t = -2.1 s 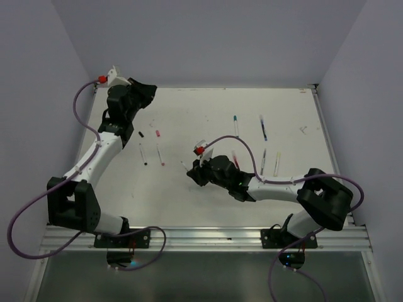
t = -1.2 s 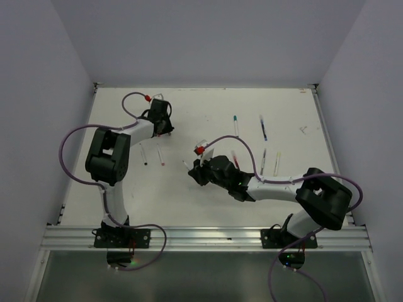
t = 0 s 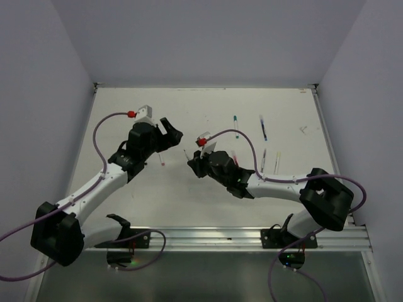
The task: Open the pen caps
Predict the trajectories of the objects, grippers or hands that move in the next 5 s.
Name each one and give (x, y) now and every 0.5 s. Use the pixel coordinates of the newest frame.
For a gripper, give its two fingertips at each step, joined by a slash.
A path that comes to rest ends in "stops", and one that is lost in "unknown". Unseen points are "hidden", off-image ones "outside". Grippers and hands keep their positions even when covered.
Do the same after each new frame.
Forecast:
white marker with grey end: (190, 160) (190, 159) (189, 160) (175, 159) (172, 156) stops
white marker with green end: (236, 127) (236, 127) (236, 127) (236, 127) (236, 127) hidden (236, 127) (234, 131) (210, 146) (199, 153) (198, 153)
green marker cap: (235, 118) (235, 118) (235, 118) (235, 118) (235, 118) hidden hidden hidden (195, 139) hidden hidden
robot's left gripper: (165, 139)/(181, 133) (178, 152)/(189, 148) (188, 151)/(188, 150) (171, 150)/(172, 150) (168, 148)/(173, 146) (159, 141)/(177, 135) (147, 138)/(167, 135) (150, 147)/(170, 145) (165, 146)/(181, 143) (181, 143)/(195, 140) (191, 138)/(199, 136)
robot's right gripper: (189, 161)/(191, 161) (188, 159)/(189, 158) (185, 160)/(192, 157) (191, 162)/(210, 154) (200, 160)/(219, 153) (222, 137)/(243, 136) (235, 129)/(244, 129) (235, 129)/(236, 128) (208, 149)/(209, 149) (199, 153)/(200, 152) (198, 153)/(199, 153)

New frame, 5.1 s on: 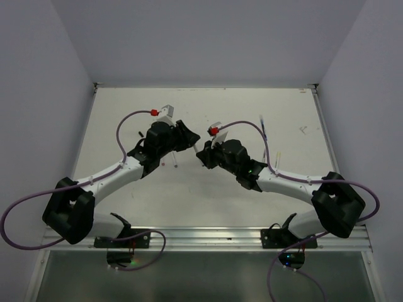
white marker with green end: (198, 153) (198, 153) (197, 152) (200, 142) (199, 159) (201, 165) (201, 165) (201, 167) (199, 164) (191, 155) (183, 156)
robot's left gripper: (192, 138)/(199, 136) (196, 137)/(197, 137) (196, 136)/(197, 136) (196, 124)/(197, 124) (162, 90)/(163, 89) (165, 85)/(166, 84) (181, 124)/(182, 124) (177, 130)/(179, 130) (174, 130)/(180, 129) (158, 101)/(177, 96) (131, 130)/(154, 124)
robot's right gripper: (198, 153)/(199, 153) (193, 155)/(200, 151) (194, 152)/(195, 151) (196, 143)/(197, 142) (198, 160)/(200, 159) (200, 167)/(202, 166) (201, 167)/(203, 166) (201, 169)/(203, 168) (200, 167)/(201, 166) (190, 155)/(191, 155) (181, 157)/(183, 156)

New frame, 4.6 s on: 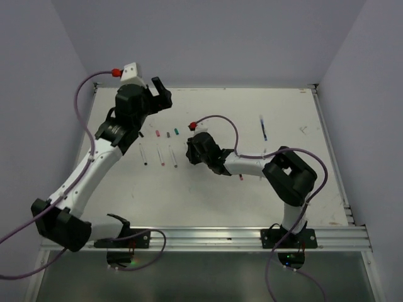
white marker with green end: (190, 153) (181, 157) stops
red pen: (237, 166) (237, 166) (237, 166) (237, 166) (237, 166) (233, 167) (204, 167) (197, 165) (194, 164) (193, 163) (198, 158)
robot's left gripper: (148, 99)/(170, 93) (129, 133)/(152, 128) (130, 136)/(153, 131) (140, 136)/(163, 134) (147, 137)/(168, 136) (159, 140)/(179, 140) (178, 146)/(194, 144) (188, 147)/(200, 146) (194, 146)/(195, 146) (193, 146)/(194, 145) (188, 119)/(189, 118)
robot's right gripper: (188, 154)/(190, 153) (180, 156)/(182, 156) (179, 154)/(189, 152) (206, 144)/(224, 142) (232, 162)/(241, 161) (233, 164)/(233, 164) (202, 164)/(202, 164) (193, 160)/(193, 160) (191, 161)/(192, 160) (188, 162)/(189, 162) (192, 158)/(193, 157)

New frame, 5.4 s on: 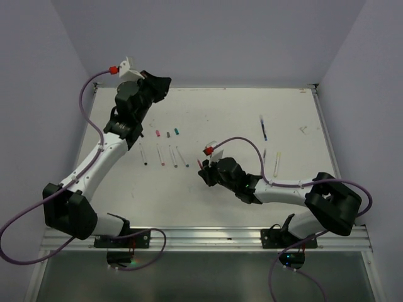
red pen: (204, 171) (205, 171) (205, 171) (203, 170) (200, 162) (192, 154) (191, 157) stops
slim purple-grey pen: (263, 164) (263, 164) (263, 164) (263, 164) (263, 164) hidden hidden hidden (263, 164) (258, 163) (224, 162)
clear pen cap: (264, 152) (264, 152) (264, 152) (264, 152) (264, 152) hidden hidden hidden hidden hidden (208, 148)
robot's left gripper: (168, 80)/(169, 79) (188, 117)/(189, 117) (188, 127)/(190, 126) (186, 126)/(190, 125) (180, 110)/(188, 107) (142, 111)/(163, 105) (128, 132)/(151, 128) (127, 136)/(151, 133) (130, 137)/(153, 134) (140, 139)/(162, 138) (164, 143)/(182, 142)
robot's right gripper: (199, 172)/(201, 171) (201, 172)/(203, 171) (202, 173)/(203, 172) (200, 171)/(201, 170) (196, 157)/(198, 157) (192, 152)/(193, 152) (188, 154)/(197, 151) (237, 142)/(254, 144) (259, 159)/(270, 162) (258, 163)/(260, 163) (220, 166)/(221, 166)

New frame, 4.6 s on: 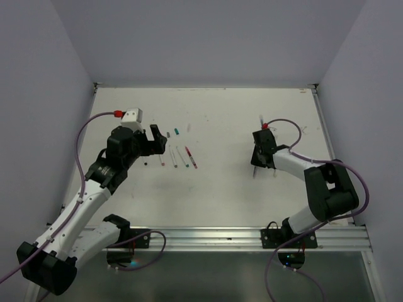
slim purple-grey pen: (256, 163) (212, 161) (200, 162) (200, 162) (200, 161) (202, 161) (211, 176) (214, 173) (215, 175) (213, 173) (209, 162)
clear pen cap: hidden (208, 148) hidden hidden hidden hidden hidden hidden (205, 127) stops
robot's left gripper: (144, 139)/(166, 138) (172, 147)/(190, 146) (190, 144)/(204, 143) (200, 142)/(200, 142) (201, 142)/(201, 142) (201, 134)/(202, 134) (173, 81)/(173, 81) (197, 111)/(198, 111) (201, 125)/(202, 125) (199, 123)/(203, 123) (195, 122)/(202, 122)
robot's right gripper: (255, 162)/(256, 163) (212, 162)/(212, 162) (200, 161)/(200, 161) (199, 162)/(199, 161) (193, 158)/(197, 157) (197, 153)/(198, 152) (206, 174)/(207, 173) (210, 170)/(212, 170) (211, 172)/(212, 172) (210, 169)/(211, 168) (206, 155)/(208, 155)

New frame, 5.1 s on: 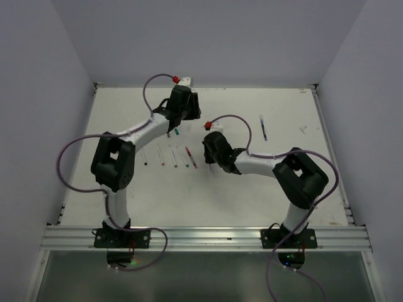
blue pen: (263, 128) (263, 128) (263, 128) (263, 128) (259, 128) (238, 139) (211, 152) (205, 155) stops
robot's left gripper: (192, 112)/(200, 112) (153, 103)/(175, 100) (126, 129)/(151, 125) (119, 139)/(145, 136) (120, 139)/(145, 136) (139, 139)/(162, 139) (179, 144)/(196, 143) (199, 140)/(207, 139) (205, 138)/(206, 138) stops
robot's right gripper: (206, 154)/(207, 153) (201, 153)/(206, 152) (210, 139)/(225, 138) (255, 125)/(269, 129) (261, 131)/(264, 131) (239, 144)/(239, 144) (209, 158)/(210, 158) (205, 156)/(206, 156) (203, 156)/(207, 154) (201, 153)/(203, 153) (201, 154)/(202, 153)

